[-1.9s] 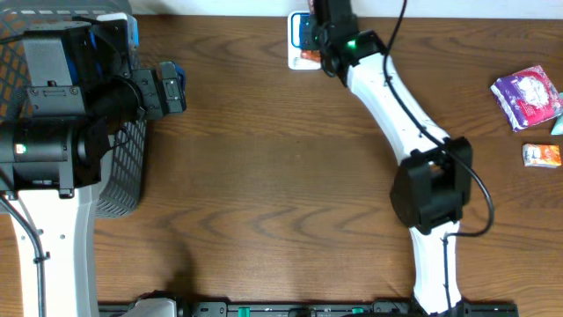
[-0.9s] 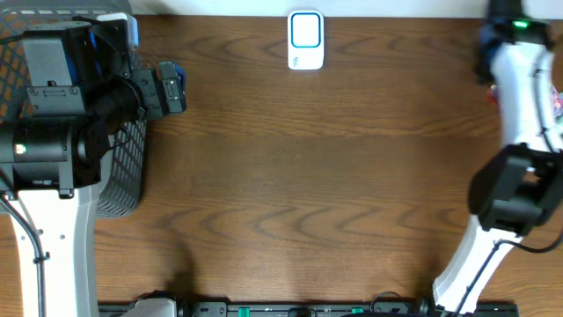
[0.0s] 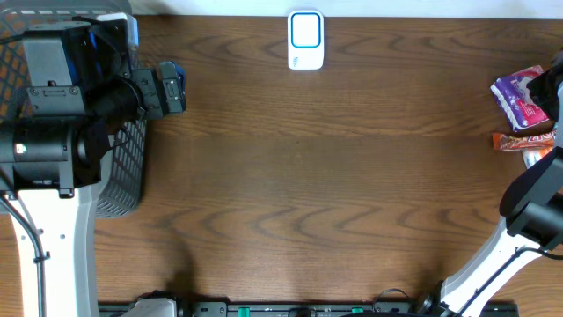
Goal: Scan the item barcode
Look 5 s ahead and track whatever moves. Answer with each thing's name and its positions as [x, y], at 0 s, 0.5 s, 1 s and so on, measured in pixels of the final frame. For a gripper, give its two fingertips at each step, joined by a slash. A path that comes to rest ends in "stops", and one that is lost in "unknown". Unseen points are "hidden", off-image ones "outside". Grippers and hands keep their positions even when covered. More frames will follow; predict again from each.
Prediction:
right gripper: [545, 99]/[558, 132] outside [456, 155]/[519, 132] [451, 160]/[515, 136] [436, 166]/[497, 146] [416, 170]/[473, 159] [411, 178]/[464, 178] [412, 176]/[463, 179] [412, 176]/[461, 180] [407, 179]/[459, 178] [405, 180]/[458, 177]

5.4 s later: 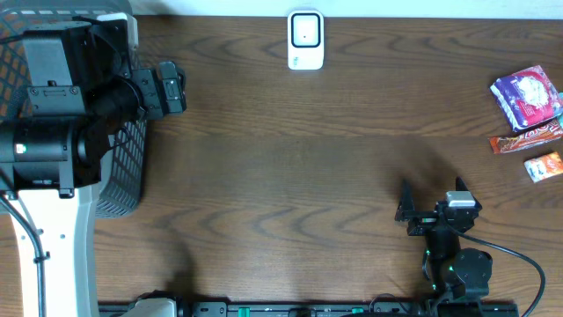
left gripper: [102, 79]/[178, 70] [102, 82]/[179, 73] [114, 148]/[186, 143] [132, 171]/[193, 169] [141, 178]/[197, 179] [139, 173]/[193, 172] [140, 179]/[192, 177] stops

